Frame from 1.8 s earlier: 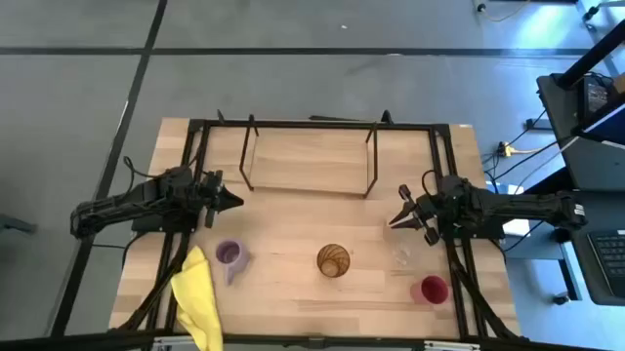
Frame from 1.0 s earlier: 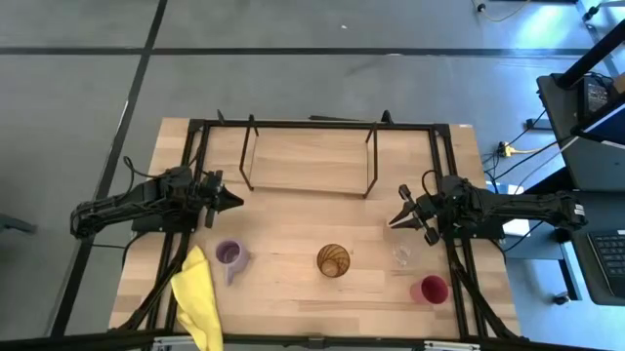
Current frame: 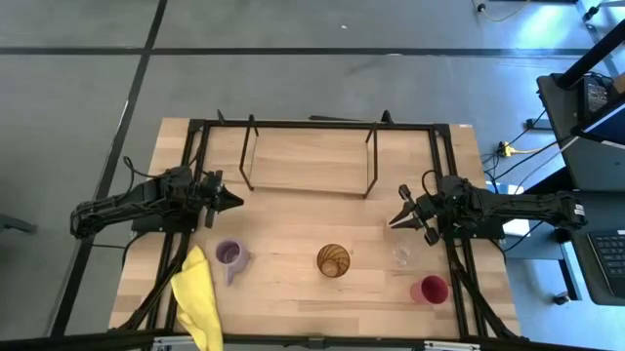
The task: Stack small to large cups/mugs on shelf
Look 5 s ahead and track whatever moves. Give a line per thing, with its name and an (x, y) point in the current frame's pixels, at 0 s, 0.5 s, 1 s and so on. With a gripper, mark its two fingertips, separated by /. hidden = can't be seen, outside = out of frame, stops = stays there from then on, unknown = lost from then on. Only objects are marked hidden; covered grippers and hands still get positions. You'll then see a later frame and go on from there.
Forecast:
robot's right gripper: (391, 228)/(390, 225) (390, 226)/(389, 223) (384, 209)/(384, 206) (395, 191)/(395, 187) (423, 180)/(422, 177) (439, 177)/(437, 174) (440, 179)/(437, 176) (442, 178)/(439, 175) (423, 170)/(420, 167) (365, 184)/(363, 181) (344, 190)/(342, 188)

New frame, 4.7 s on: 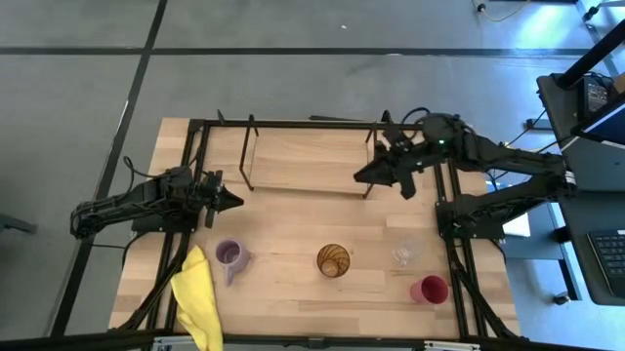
robot's left gripper: (244, 203)/(244, 204) (244, 203)/(244, 204) (244, 203)/(244, 204) (244, 203)/(244, 204) (244, 203)/(244, 204) (244, 203)/(244, 204) (244, 203)/(244, 204) (245, 185)/(246, 186) (223, 174)/(222, 175) (253, 175)/(252, 177) (286, 174)/(285, 175)
robot's right gripper: (354, 181)/(353, 179) (342, 200)/(340, 197) (344, 205)/(344, 202) (342, 193)/(341, 189) (355, 166)/(355, 162) (391, 143)/(391, 139) (428, 135)/(428, 132) (426, 149)/(427, 147) (432, 161)/(431, 158) (443, 175)/(441, 171) (437, 186)/(435, 182)

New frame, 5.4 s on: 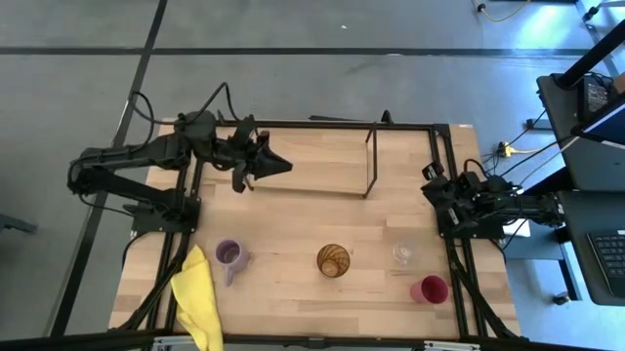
amber textured glass: (333, 260) (333, 260) (333, 260) (333, 260) (333, 260) (333, 260) (333, 260) (333, 260) (328, 256) (315, 208) (294, 151)
robot's left gripper: (292, 166)/(292, 167) (314, 198)/(313, 199) (289, 217)/(289, 218) (266, 233)/(266, 234) (305, 222)/(305, 222) (327, 228)/(325, 236) (330, 241)/(331, 252) (331, 243)/(333, 253) (325, 237)/(325, 247) (313, 209)/(313, 210) (285, 138)/(285, 138)

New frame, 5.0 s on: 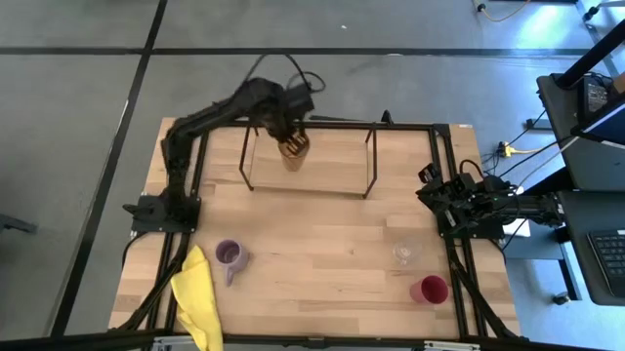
amber textured glass: (294, 151) (273, 150) (265, 149) (265, 151) (262, 151) stops
robot's left gripper: (285, 138)/(285, 138) (249, 129)/(250, 129) (255, 140)/(256, 140) (255, 141)/(255, 141) (252, 140)/(252, 140) (253, 140)/(253, 140) (255, 138)/(256, 138) (255, 136)/(257, 138) (252, 137)/(257, 140) (242, 131)/(249, 134) (223, 182)/(227, 188)

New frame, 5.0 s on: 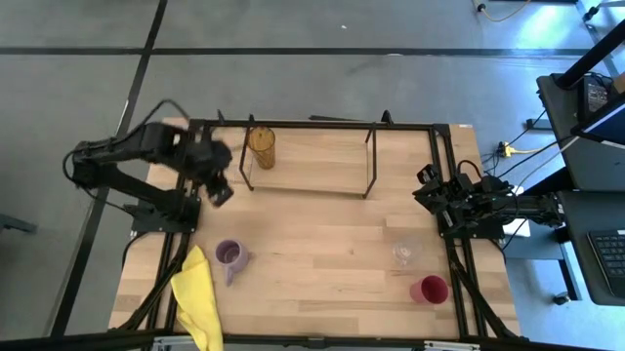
robot's left gripper: (223, 182)/(227, 188) (214, 220)/(220, 227) (225, 234)/(231, 241) (271, 254)/(275, 262) (274, 250)/(277, 258) (273, 246)/(277, 254) (275, 236)/(279, 244) (279, 225)/(284, 233) stops
robot's right gripper: (416, 197)/(414, 193) (416, 197)/(414, 193) (416, 197)/(414, 193) (416, 196)/(415, 192) (441, 206)/(437, 202) (448, 239)/(445, 236) (479, 261)/(469, 257) (489, 328)/(478, 321) (455, 282)/(451, 275) (460, 290)/(460, 284) (434, 305)/(433, 300)

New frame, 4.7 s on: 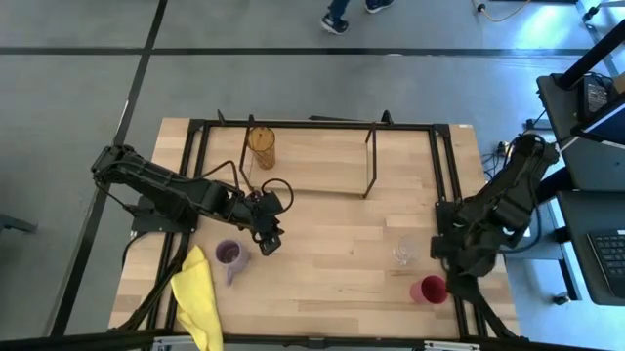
robot's right gripper: (448, 294)/(448, 289) (428, 302)/(427, 297) (415, 304)/(415, 300) (433, 263)/(435, 258) (444, 277)/(448, 272) (436, 289)/(439, 284) (429, 297)/(432, 291) (438, 279)/(442, 273) (441, 283)/(446, 277) (438, 285)/(443, 278) (435, 284)/(440, 278)

